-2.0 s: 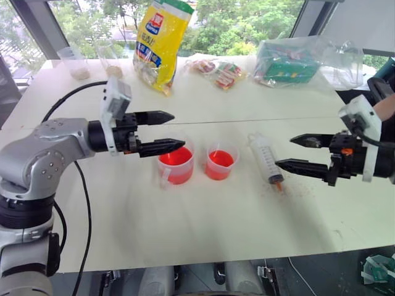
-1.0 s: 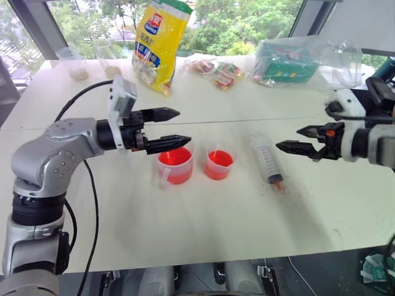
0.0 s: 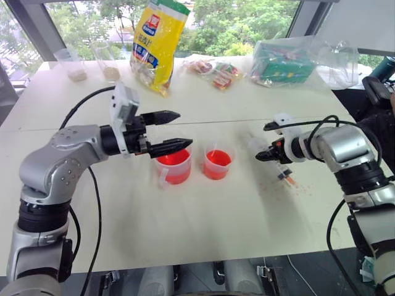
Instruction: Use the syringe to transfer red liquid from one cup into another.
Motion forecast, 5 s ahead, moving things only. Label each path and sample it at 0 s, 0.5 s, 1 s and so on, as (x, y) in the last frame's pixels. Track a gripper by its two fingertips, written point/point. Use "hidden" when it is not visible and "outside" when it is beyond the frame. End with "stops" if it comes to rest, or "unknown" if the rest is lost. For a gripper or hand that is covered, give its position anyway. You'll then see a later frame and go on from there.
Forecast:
clear plastic syringe: (270, 158) (260, 110) (195, 96) (173, 128) (170, 136) (168, 138) (168, 138) (170, 137) (170, 134) (170, 131) (170, 130)
left gripper: (181, 115)/(193, 141) (173, 94)/(186, 119) (150, 76)/(165, 101) (139, 80)/(154, 105) (141, 89)/(154, 113) (146, 91)/(157, 116) (154, 92)/(166, 113) (166, 104)/(169, 110) (166, 101)/(169, 105) (167, 96)/(169, 100) (167, 92)/(170, 95)
right gripper: (256, 157)/(264, 155) (245, 110)/(257, 101) (181, 101)/(199, 90) (160, 131)/(177, 119) (157, 141)/(174, 126) (156, 143)/(172, 128) (157, 143)/(173, 128) (158, 141)/(174, 127) (158, 139)/(175, 125) (159, 137)/(175, 123) (159, 136)/(176, 123)

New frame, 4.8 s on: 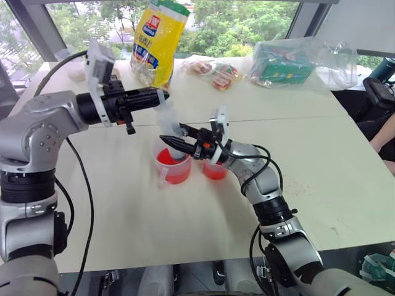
clear plastic syringe: (170, 130) (170, 129) (169, 129) (169, 123) (192, 105) (230, 81) (227, 100) (225, 108) (226, 111) (227, 114) (229, 113)
left gripper: (167, 92)/(170, 96) (167, 90)/(169, 94) (163, 87)/(168, 94) (153, 92)/(163, 111) (157, 86)/(170, 112) (172, 70)/(186, 95) (201, 70)/(212, 98) (226, 71)/(235, 101) (237, 75)/(244, 98) (234, 81)/(238, 89) (235, 81)/(238, 89)
right gripper: (159, 136)/(176, 123) (159, 136)/(176, 123) (159, 137)/(176, 123) (159, 130)/(176, 118) (180, 111)/(199, 101) (214, 88)/(236, 81) (212, 105)/(233, 97) (211, 114)/(231, 105) (211, 116)/(231, 108) (213, 116)/(233, 107) (215, 114)/(235, 106)

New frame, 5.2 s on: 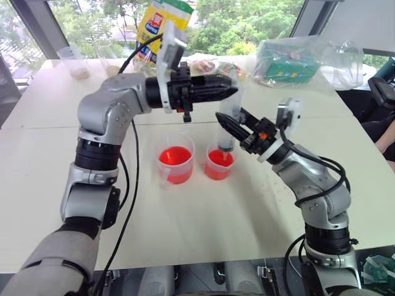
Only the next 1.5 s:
clear plastic syringe: (230, 112) (230, 111) (271, 96) (272, 157)
left gripper: (236, 81)/(238, 89) (181, 58)/(191, 82) (177, 84)/(188, 109) (181, 104)/(192, 131)
right gripper: (215, 113)/(236, 105) (215, 111)/(237, 104) (257, 92)/(276, 88) (259, 151)/(270, 150)

